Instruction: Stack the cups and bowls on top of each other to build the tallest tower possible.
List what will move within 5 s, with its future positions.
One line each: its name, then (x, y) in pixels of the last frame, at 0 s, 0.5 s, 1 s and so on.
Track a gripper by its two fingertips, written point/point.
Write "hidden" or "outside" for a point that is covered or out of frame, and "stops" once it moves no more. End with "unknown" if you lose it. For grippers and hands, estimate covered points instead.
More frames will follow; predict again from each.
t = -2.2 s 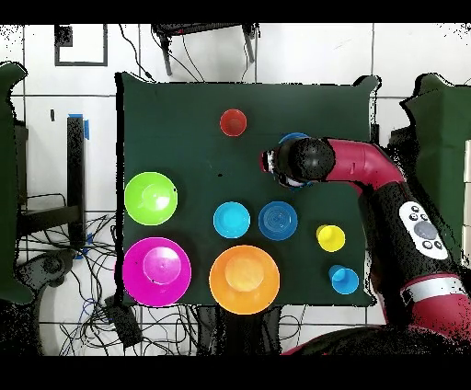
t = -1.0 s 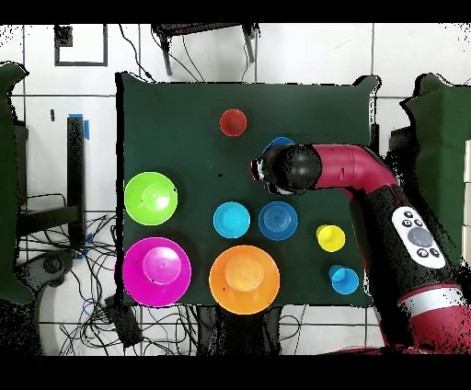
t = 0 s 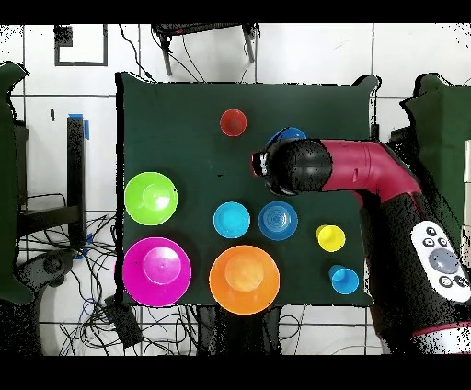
large blue bowl: (290, 156) (277, 148) (247, 146) (229, 151) (227, 155) (231, 156) (232, 153) (230, 138) (230, 137) (236, 139) (242, 142)
gripper: (273, 158)/(273, 158) (257, 151)/(257, 151) (225, 152)/(225, 152) (209, 155)/(209, 155) (209, 156)/(209, 156) (214, 157)/(214, 157) (215, 152)/(215, 152) (206, 135)/(206, 135) (206, 133)/(206, 133) (210, 134)/(210, 134) (225, 135)/(225, 135)

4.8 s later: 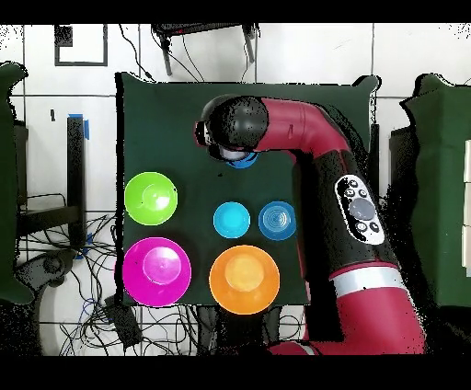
large blue bowl: (240, 141) (244, 143) (243, 145) (241, 145) (241, 148) (244, 142) (245, 133) (240, 126) stops
gripper: (219, 135)/(219, 135) (225, 136)/(225, 136) (223, 137)/(223, 137) (221, 137)/(221, 137) (224, 141)/(224, 141) (228, 135)/(228, 135) (231, 125)/(231, 125) (227, 116)/(227, 116) stops

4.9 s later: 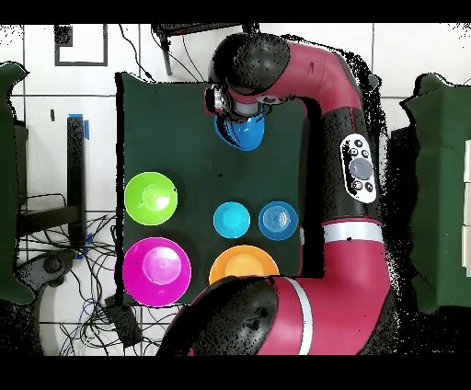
large blue bowl: (239, 123) (239, 124) (240, 124) (231, 123) (199, 125) (182, 127) (186, 128) stops
red cup: hidden hidden hidden hidden hidden (219, 128) (229, 135) (233, 144) (236, 155) (238, 158) (237, 154)
gripper: (226, 113)/(226, 113) (226, 113)/(226, 113) (226, 114)/(226, 114) (222, 110)/(228, 111) (217, 110)/(233, 111) (216, 112)/(232, 113) (215, 112)/(231, 113) (210, 119)/(226, 119) (209, 119)/(225, 119) (209, 115)/(225, 115) (208, 126)/(222, 127)

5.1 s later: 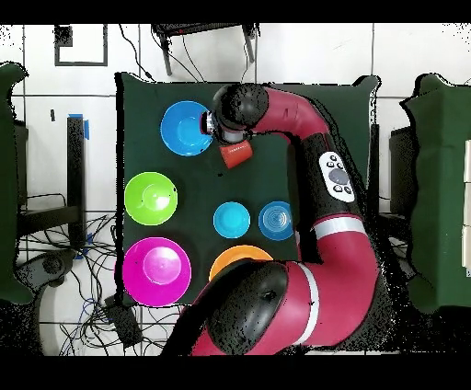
large blue bowl: (188, 129) (188, 129) (188, 129) (188, 129) (190, 130) (203, 126) (215, 122) (210, 123) (188, 123) stops
gripper: (209, 129)/(223, 130) (208, 133)/(222, 134) (204, 131)/(218, 130) (198, 128)/(212, 127) (198, 123)/(213, 122) (205, 120)/(219, 119) (214, 122)/(227, 122) (212, 122)/(226, 122) (205, 119)/(219, 118) (203, 113)/(218, 113) (204, 113)/(219, 112)

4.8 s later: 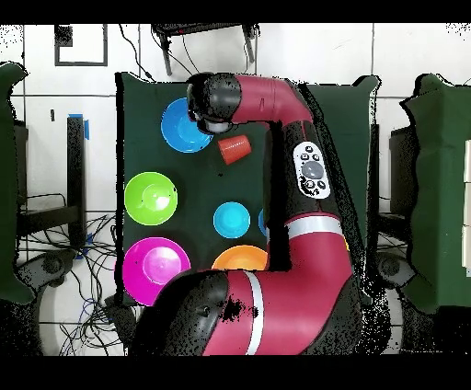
gripper: (204, 113)/(219, 112) (205, 113)/(220, 113) (210, 109)/(225, 109) (217, 115)/(231, 115) (221, 116)/(234, 117) (218, 116)/(232, 117) (217, 115)/(231, 115) (220, 111)/(235, 111) (223, 109)/(238, 109) (213, 113)/(228, 113) (196, 116)/(211, 114)

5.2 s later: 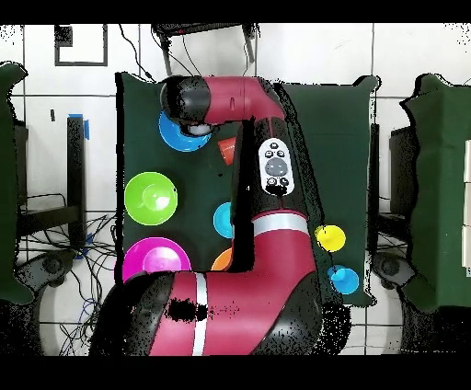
large blue bowl: (186, 124) (186, 124) (186, 124) (186, 124) (186, 124) (186, 124) (186, 124) (186, 124) (186, 124) (189, 127) (195, 133)
gripper: (195, 116)/(210, 114) (201, 115)/(216, 114) (213, 116)/(228, 115) (212, 117)/(227, 116) (206, 119)/(221, 118) (204, 121)/(219, 119) (204, 121)/(218, 119) (204, 121)/(218, 119) (205, 121)/(219, 119) (207, 129)/(220, 128) (207, 135)/(220, 134)

